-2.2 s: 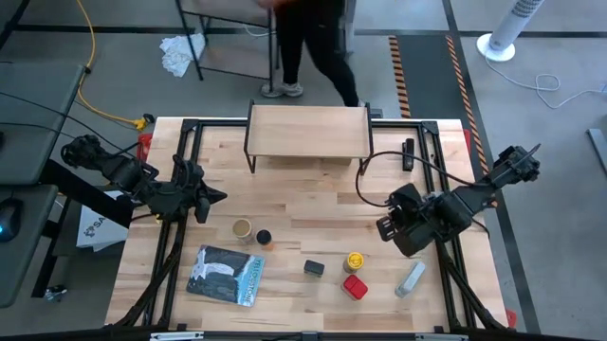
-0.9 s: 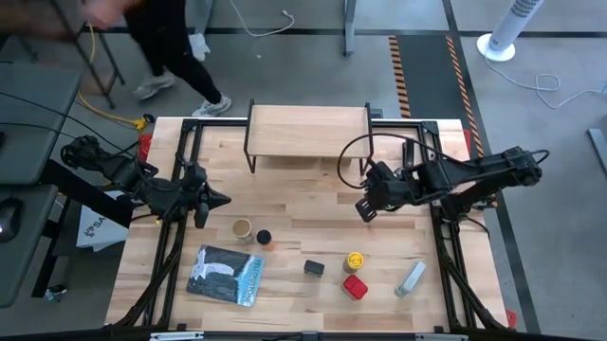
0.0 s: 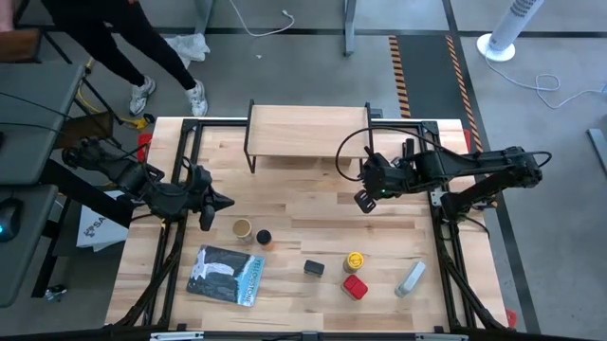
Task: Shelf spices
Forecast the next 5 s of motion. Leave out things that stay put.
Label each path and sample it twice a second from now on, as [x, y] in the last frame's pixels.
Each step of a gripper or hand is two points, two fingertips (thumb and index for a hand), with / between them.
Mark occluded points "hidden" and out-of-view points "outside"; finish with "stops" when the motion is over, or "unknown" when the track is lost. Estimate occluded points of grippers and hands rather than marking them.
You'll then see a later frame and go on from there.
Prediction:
human hand: outside [111, 4]/[117, 7] [113, 7]/[120, 10] [129, 7]/[136, 12] [145, 8]/[152, 14] [141, 9]/[149, 15] outside outside outside [2, 26]/[6, 29] [7, 42]/[14, 44]
robot's left gripper: [234, 202]/[234, 202] [234, 202]/[234, 202] [234, 200]/[234, 200] [235, 200]/[235, 200] [235, 201]/[235, 201] [236, 202]/[236, 202] [237, 200]/[237, 200] [258, 200]/[258, 200] [255, 220]/[255, 221] [235, 235]/[231, 250] [231, 239]/[223, 258]
robot's right gripper: [364, 186]/[364, 186] [362, 186]/[362, 186] [362, 186]/[362, 186] [362, 185]/[362, 185] [361, 184]/[361, 184] [360, 184]/[360, 184] [360, 186]/[360, 186] [355, 225]/[355, 225] [372, 265]/[372, 265] [346, 275]/[347, 264] [356, 297]/[359, 280]

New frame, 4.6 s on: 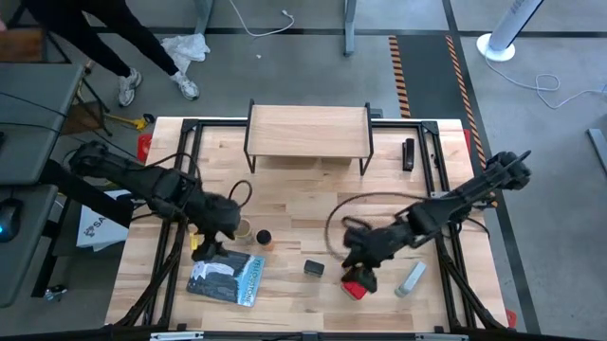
small black spice tin: [314, 268] [314, 268] [314, 268] hidden hidden hidden hidden hidden [358, 110] [353, 120] [352, 128]
human hand: [2, 26]/[6, 29] [8, 46]/[16, 47] [13, 59]/[26, 60] [16, 60]/[33, 63] [16, 60]/[36, 63] [54, 38]/[67, 46] [93, 9]/[95, 25] outside outside outside [230, 41]/[244, 52]
robot's left gripper: [233, 239]/[227, 255] [230, 239]/[223, 258] [232, 236]/[229, 255] [234, 239]/[231, 259] [235, 238]/[232, 257] [236, 236]/[234, 255] [230, 236]/[227, 255] [238, 199]/[240, 217] [244, 186]/[248, 202] [245, 180]/[250, 195] [245, 187]/[249, 203]
robot's right gripper: [342, 282]/[343, 269] [358, 298]/[361, 281] [322, 292]/[324, 274] [308, 281]/[311, 260] [308, 278]/[312, 258] [315, 270]/[319, 257] [326, 240]/[330, 232] [332, 149]/[340, 146] [356, 111]/[363, 110] [348, 121]/[354, 120] [349, 129]/[356, 129]

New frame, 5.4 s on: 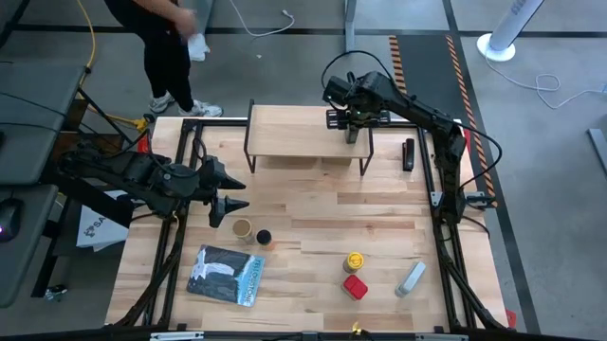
human hand: [183, 38]/[193, 33] [204, 26]/[209, 33] outside outside outside [265, 23]/[263, 32] [280, 24]/[285, 30] [384, 19]/[387, 26] outside outside outside
robot's left gripper: [245, 187]/[249, 203] [245, 186]/[249, 203] [248, 192]/[248, 211] [253, 235]/[249, 254] [252, 237]/[249, 258] [245, 225]/[241, 246] [242, 228]/[237, 248] [243, 226]/[239, 247] [249, 220]/[241, 239] [238, 215]/[230, 234] [221, 206]/[216, 226]
robot's right gripper: [346, 127]/[361, 127] [351, 123]/[367, 121] [349, 162]/[362, 155] [363, 240]/[371, 224] [381, 266]/[385, 248] [389, 269]/[397, 254] [382, 265]/[391, 250] [368, 266]/[377, 251] [349, 248]/[360, 235] [332, 254]/[344, 242] [324, 263]/[336, 253]

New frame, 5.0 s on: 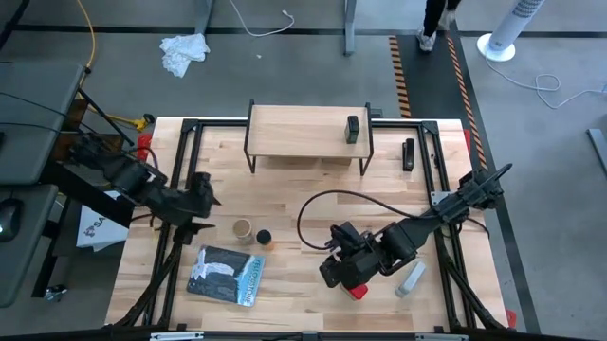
robot's left gripper: [220, 205]/[215, 225] [227, 206]/[221, 227] [227, 208]/[222, 229] [228, 201]/[226, 222] [228, 200]/[227, 220] [229, 198]/[227, 219] [231, 197]/[230, 218] [231, 196]/[231, 217] [235, 196]/[235, 218] [240, 198]/[237, 220] [245, 180]/[246, 202]
robot's right gripper: [324, 264]/[336, 255] [317, 271]/[329, 263] [345, 267]/[359, 259] [347, 260]/[362, 254] [349, 260]/[365, 259] [343, 258]/[358, 260] [339, 246]/[355, 248] [334, 235]/[349, 238] [332, 228]/[345, 231] [324, 219]/[338, 219] [320, 145]/[334, 142]

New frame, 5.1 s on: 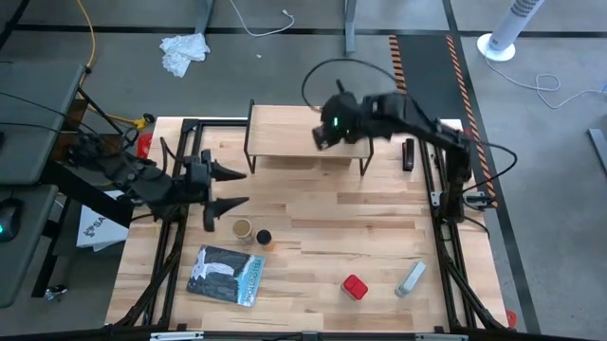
robot's left gripper: [247, 177]/[249, 198] [247, 154]/[255, 170] [247, 150]/[255, 165] [249, 155]/[257, 171] [250, 155]/[257, 171] [249, 154]/[256, 171] [250, 151]/[257, 167] [251, 152]/[258, 168] [256, 150]/[262, 167] [251, 147]/[257, 164] [237, 186]/[237, 206]
robot's right gripper: [325, 135]/[338, 130] [337, 125]/[347, 118] [331, 130]/[342, 122] [332, 130]/[343, 120] [332, 131]/[342, 121] [331, 131]/[341, 121] [334, 126]/[345, 116] [329, 129]/[340, 120] [333, 138]/[348, 121] [334, 151]/[349, 138] [333, 204]/[346, 190]

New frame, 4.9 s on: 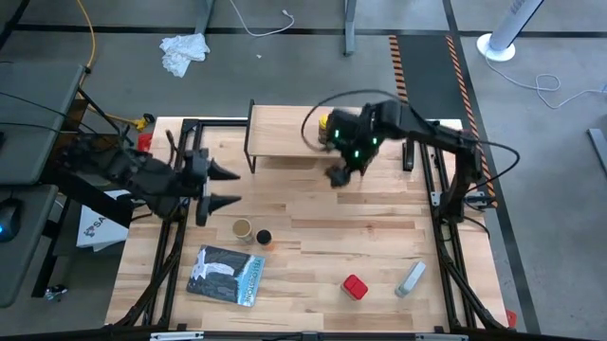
beige-lid spice jar: [244, 231] [244, 231] [244, 231] [244, 231] [244, 231] [244, 231] [244, 231] [244, 231] [256, 235] [268, 238] [270, 239]
black-lid spice jar: [266, 240] [266, 240] [266, 240] [266, 240] [266, 240] [266, 240] [266, 240] [266, 240] [275, 244] [284, 248] [285, 249]
robot's left gripper: [241, 177]/[242, 197] [230, 202]/[226, 223] [230, 201]/[228, 221] [235, 224]/[231, 244] [238, 236]/[232, 256] [231, 219]/[233, 237] [223, 209]/[227, 225] [214, 210]/[217, 226] [233, 213]/[237, 226] [249, 224]/[252, 236] [251, 212]/[251, 226]
robot's right gripper: [332, 187]/[346, 175] [342, 262]/[362, 247] [351, 295]/[373, 283] [353, 304]/[373, 290] [351, 305]/[370, 290] [336, 295]/[356, 282] [313, 278]/[334, 269] [307, 270]/[328, 263] [305, 263]/[325, 256] stops

